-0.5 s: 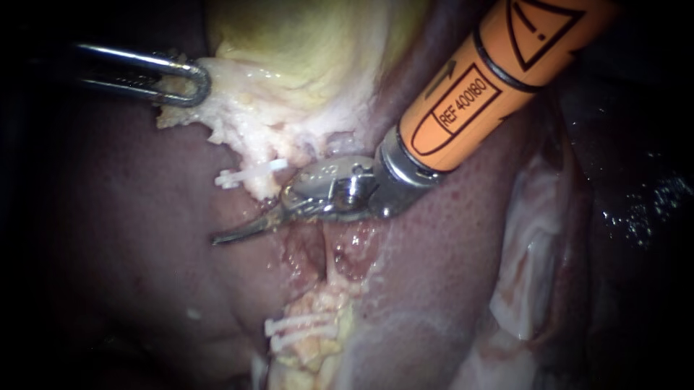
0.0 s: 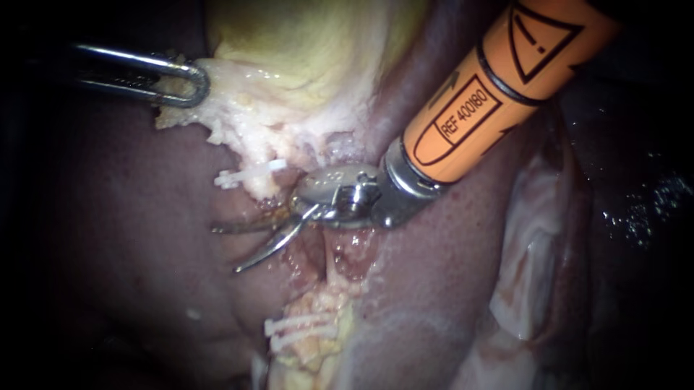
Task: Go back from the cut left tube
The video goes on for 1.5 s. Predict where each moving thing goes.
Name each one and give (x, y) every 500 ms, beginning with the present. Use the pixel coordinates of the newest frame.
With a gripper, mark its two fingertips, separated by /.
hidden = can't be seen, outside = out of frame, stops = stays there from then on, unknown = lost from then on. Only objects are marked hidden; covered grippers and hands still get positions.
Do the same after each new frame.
right gripper (surgical scissors): (210, 230)/(235, 270) (308, 213)/(314, 270) (383, 193)/(387, 254) (428, 181)/(430, 245)

